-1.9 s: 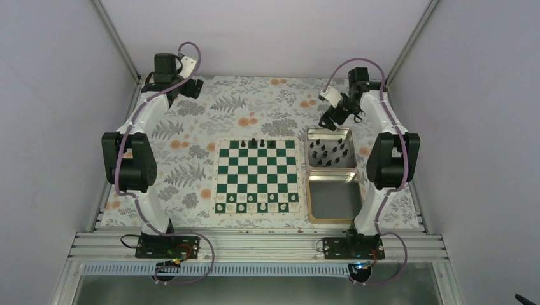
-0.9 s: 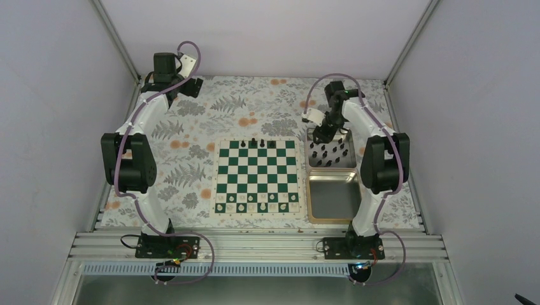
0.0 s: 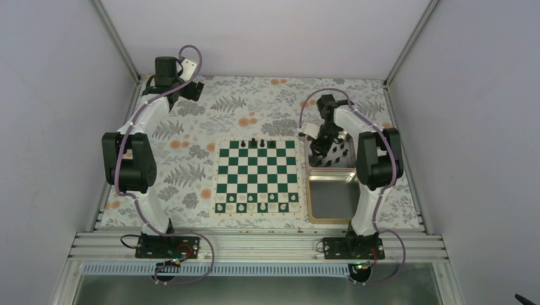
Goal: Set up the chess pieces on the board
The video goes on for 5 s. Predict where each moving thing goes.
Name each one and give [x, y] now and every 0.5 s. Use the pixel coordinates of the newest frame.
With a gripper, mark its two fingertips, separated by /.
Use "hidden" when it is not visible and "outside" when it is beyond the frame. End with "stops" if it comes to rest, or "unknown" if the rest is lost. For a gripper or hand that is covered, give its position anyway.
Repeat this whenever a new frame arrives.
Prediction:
black chess knight: [314, 155] hidden hidden hidden hidden [280, 143] stops
robot's right gripper: [314, 155]/[318, 149] [315, 155]/[316, 152] [318, 151]/[319, 149] [298, 125]/[299, 123] [284, 136]/[285, 134] [281, 143]/[281, 142] [281, 144]/[281, 142] [282, 145]/[284, 138] [327, 134]/[332, 126] [327, 149]/[331, 143] [324, 154]/[329, 147]

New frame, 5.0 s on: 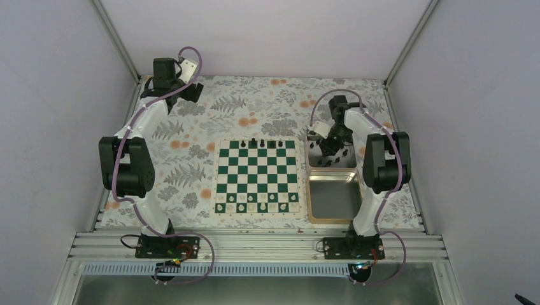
black chess rook: [325, 154] [325, 154] hidden hidden hidden [290, 143] stops
robot's right gripper: [324, 155]/[329, 149] [325, 155]/[327, 152] [324, 145]/[325, 143] [295, 128]/[296, 126] [291, 139]/[292, 138] [290, 143]/[291, 142] [290, 145]/[290, 143] [289, 143]/[292, 137] [334, 129]/[340, 122] [330, 151]/[336, 144] [328, 164]/[333, 157]

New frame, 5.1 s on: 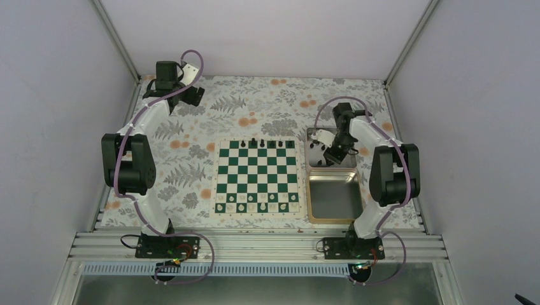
black chess knight: [328, 163] [328, 163] [328, 163] hidden hidden hidden hidden [234, 144] stops
robot's left gripper: [180, 80]/[202, 91] [180, 80]/[202, 91] [180, 80]/[202, 91] [180, 80]/[202, 92] [175, 80]/[197, 93] [164, 92]/[186, 103] [166, 97]/[188, 109] [168, 100]/[190, 112] stops
robot's right gripper: [328, 164]/[333, 157] [329, 163]/[333, 157] [330, 163]/[331, 160] [332, 148]/[333, 147] [290, 114]/[291, 112] [240, 132]/[240, 130] [232, 142]/[232, 139] [232, 143]/[232, 141] [234, 143]/[234, 141] stops

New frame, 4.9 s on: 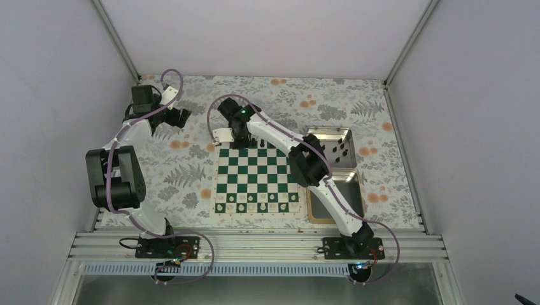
robot's left gripper: [169, 101]/[190, 112] [169, 101]/[190, 112] [170, 101]/[191, 112] [170, 95]/[191, 107] [183, 83]/[204, 94] [188, 81]/[209, 91] [189, 84]/[210, 93] stops
robot's right gripper: [235, 146]/[235, 143] [235, 146]/[234, 141] [235, 145]/[234, 139] [267, 116]/[269, 107] [335, 131]/[341, 123] [348, 143]/[353, 135] [348, 146]/[350, 138] [346, 152]/[347, 146] [346, 153]/[347, 148] [344, 154]/[345, 150] [343, 153]/[344, 151]

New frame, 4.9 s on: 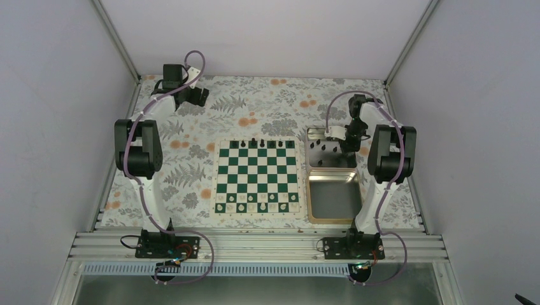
black chess rook: [345, 153] hidden hidden hidden [240, 158] stops
robot's left gripper: [187, 85]/[208, 94] [182, 82]/[204, 92] [169, 80]/[192, 89] [160, 87]/[183, 96] [162, 93]/[185, 101] [164, 94]/[186, 103] [176, 96]/[197, 109] [220, 128]/[228, 145] [231, 150]/[234, 160] [234, 153]/[237, 164] [239, 152]/[242, 162]
robot's right gripper: [344, 153]/[344, 152] [327, 129]/[328, 127] [277, 129]/[277, 127] [248, 143]/[247, 142] [239, 160]/[238, 158] [239, 162]/[236, 157] [244, 154]/[240, 144] [315, 137]/[320, 122] [311, 132]/[321, 111] [314, 122]/[327, 102] [316, 119]/[330, 99]

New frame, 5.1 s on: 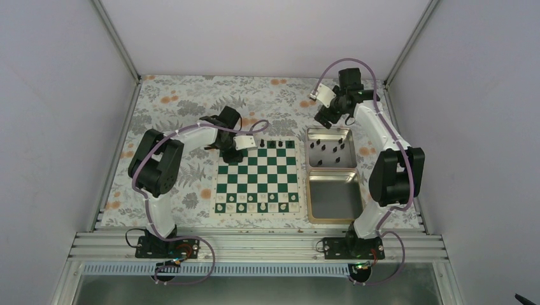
black chess rook: [240, 159] [240, 159] hidden hidden hidden [223, 144] [224, 144] [224, 144] [224, 144] [224, 144] hidden
robot's left gripper: [239, 154]/[241, 161] [240, 157]/[241, 160] [234, 153]/[234, 155] [216, 135]/[217, 137] [220, 140]/[221, 142] [224, 142]/[224, 144] [224, 142]/[225, 144] [224, 143]/[226, 147] [219, 114]/[224, 128] [291, 96]/[292, 117] [317, 115]/[315, 137]
robot's right gripper: [316, 119]/[330, 99] [316, 119]/[330, 99] [316, 120]/[330, 100] [316, 120]/[330, 100] [316, 120]/[330, 100] [316, 120]/[330, 100] [316, 120]/[330, 100] [316, 120]/[330, 100] [325, 118]/[340, 98] [361, 102]/[384, 88] [359, 106]/[381, 93]

